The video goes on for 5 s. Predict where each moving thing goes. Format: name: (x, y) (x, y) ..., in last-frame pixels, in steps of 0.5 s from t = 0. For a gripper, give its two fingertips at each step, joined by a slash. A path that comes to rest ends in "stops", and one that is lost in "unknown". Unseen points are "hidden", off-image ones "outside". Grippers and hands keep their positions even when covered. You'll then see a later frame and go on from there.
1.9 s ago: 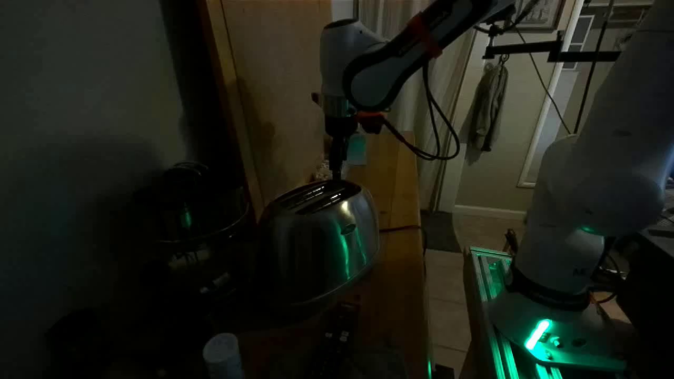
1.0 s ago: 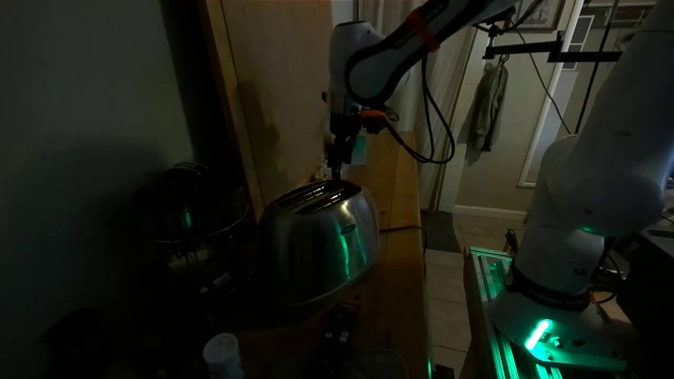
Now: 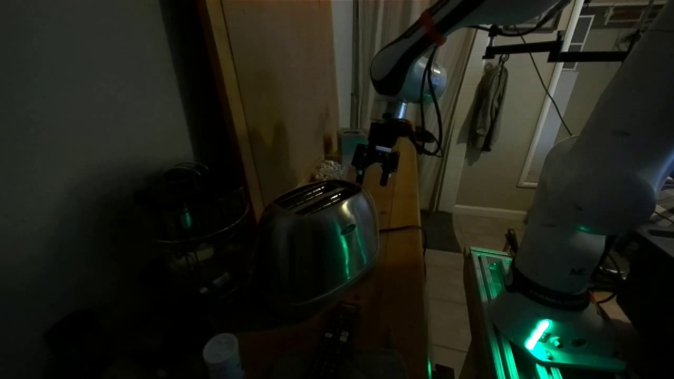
gripper: (382, 185)/(360, 184) (394, 198)/(371, 191) (398, 209)/(384, 204) (386, 212)/(385, 212) (385, 215)/(385, 215) (392, 223)/(391, 222) (396, 224)/(395, 224) (394, 223)/(393, 223) (385, 225)/(385, 225) (381, 228)/(381, 228) (379, 228)/(379, 228)

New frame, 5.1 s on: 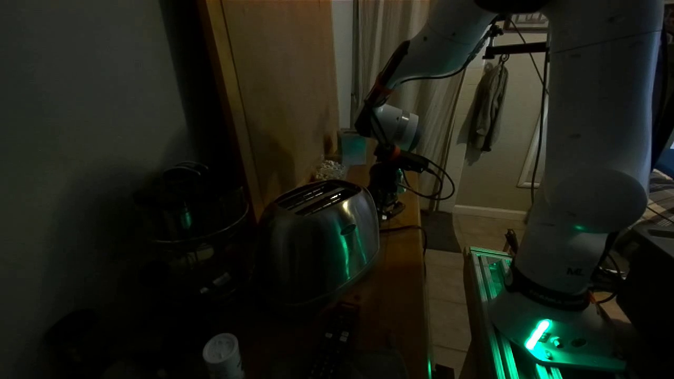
gripper: (379, 229)/(379, 229) (378, 230)/(378, 230) (378, 230)/(377, 230) (377, 230)/(377, 230) (378, 230)/(377, 230) (377, 230)/(377, 230) (377, 230)/(376, 230) (379, 227)/(378, 227) (387, 202)/(373, 203) (394, 163)/(371, 172) (388, 138)/(369, 152)

